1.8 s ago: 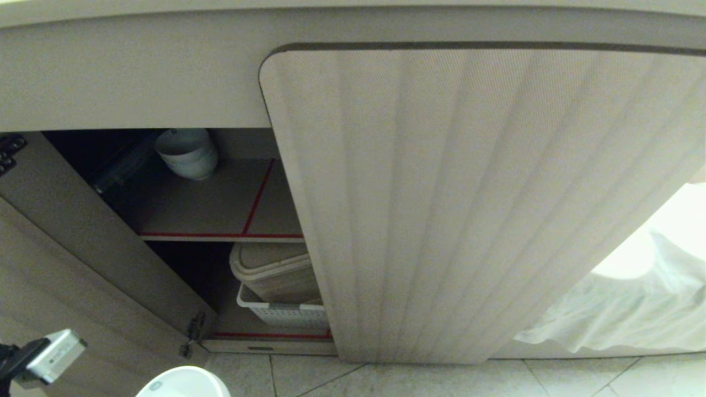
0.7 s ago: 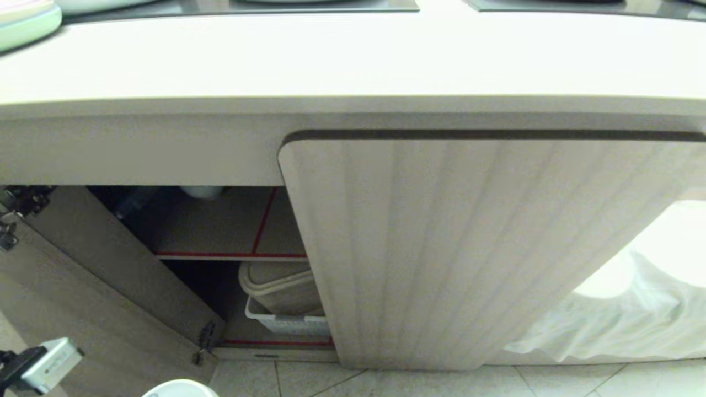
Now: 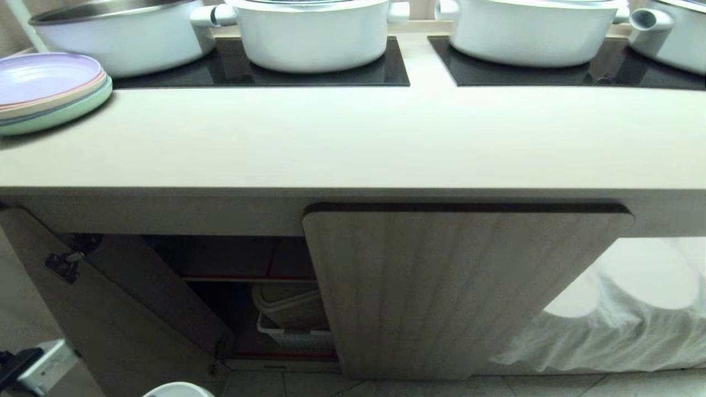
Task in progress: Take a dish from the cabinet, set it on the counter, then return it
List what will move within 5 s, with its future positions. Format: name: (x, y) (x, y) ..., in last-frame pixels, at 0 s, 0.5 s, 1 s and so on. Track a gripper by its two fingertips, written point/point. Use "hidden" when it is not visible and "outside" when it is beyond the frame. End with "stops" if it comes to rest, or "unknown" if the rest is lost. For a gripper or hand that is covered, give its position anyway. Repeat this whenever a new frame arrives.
white bowl: (179, 396) hidden hidden hidden hidden hidden hidden hidden hidden (184, 378) (227, 323)
robot's left gripper: outside outside outside outside outside outside outside outside outside outside (195, 318)/(198, 317)

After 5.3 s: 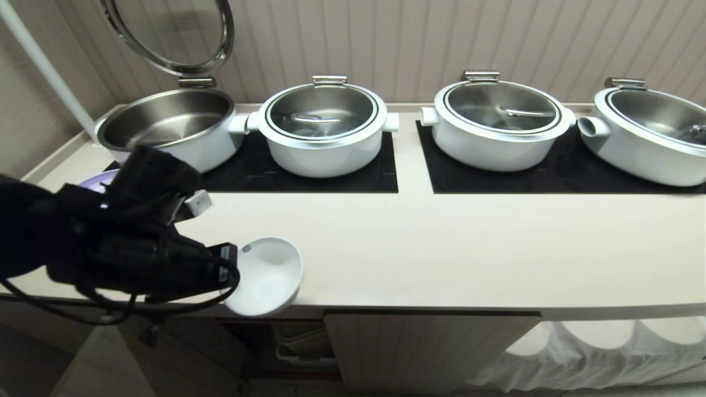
white bowl: (261, 277) (294, 244) (301, 238) stops
robot's left gripper: (227, 278)/(230, 278) (262, 250)/(265, 249) (269, 250)/(272, 249) (269, 245)/(272, 244) (266, 249)/(269, 248) (268, 248)/(273, 247) (256, 248)/(288, 236) (253, 242)/(294, 225) (254, 234)/(300, 216) (247, 226)/(295, 211) (234, 200)/(284, 197)

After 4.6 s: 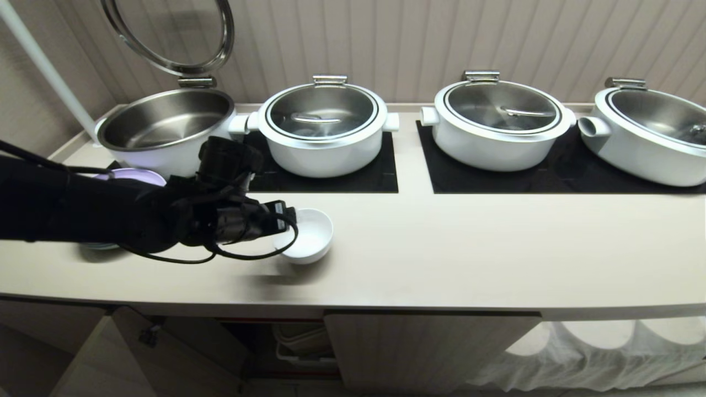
robot's left gripper: (245, 225)/(294, 214) (231, 196)/(282, 192) (221, 204)/(251, 201) (196, 223)/(198, 222) (121, 268)/(123, 268) (65, 326)/(68, 325) outside outside stops

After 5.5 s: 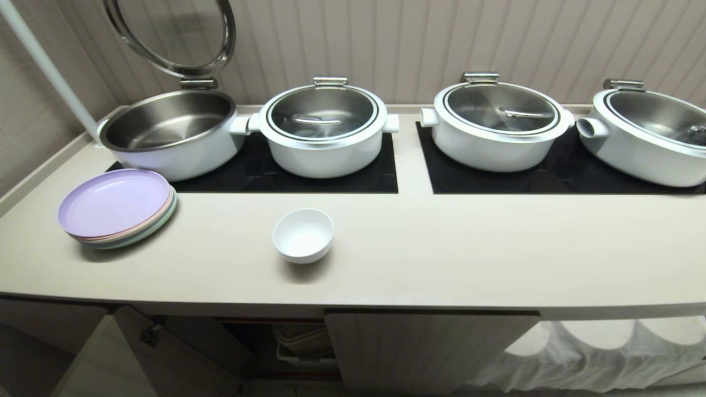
robot's left gripper: outside outside outside outside outside (14, 386)/(17, 387) (59, 347)/(61, 347) (106, 281)/(108, 281) (144, 242)/(146, 242) (190, 216)/(192, 216) (239, 214)/(241, 214)

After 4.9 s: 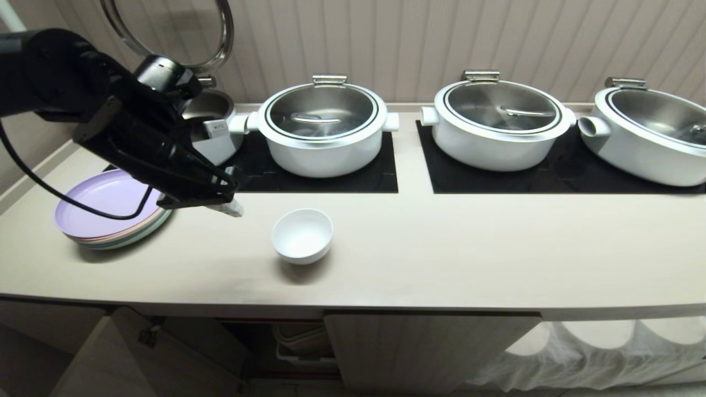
robot's left gripper: (230, 211)/(231, 211) (240, 221)/(257, 220) (235, 219)/(273, 218) (252, 217)/(296, 218) (250, 227)/(295, 229) (252, 236)/(298, 239) (255, 243)/(301, 247) (258, 247)/(303, 251) (261, 248)/(304, 252) (281, 245)/(298, 247) (283, 245)/(291, 246)

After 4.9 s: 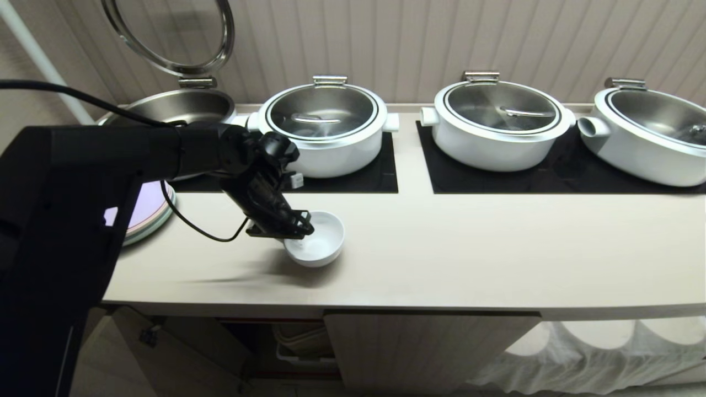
white bowl: (313, 239) (311, 241) (311, 242) (310, 243) (307, 239) (292, 253) (269, 273) (240, 305) (207, 339) (188, 382) hidden
robot's left gripper: (283, 245)/(291, 246) (280, 246)/(289, 246) (282, 242)/(287, 242) (278, 245)/(283, 245) (274, 245)/(280, 244) (259, 260)/(265, 258) (234, 279)/(241, 278) (206, 311)/(213, 309) (176, 344)/(183, 341) outside outside

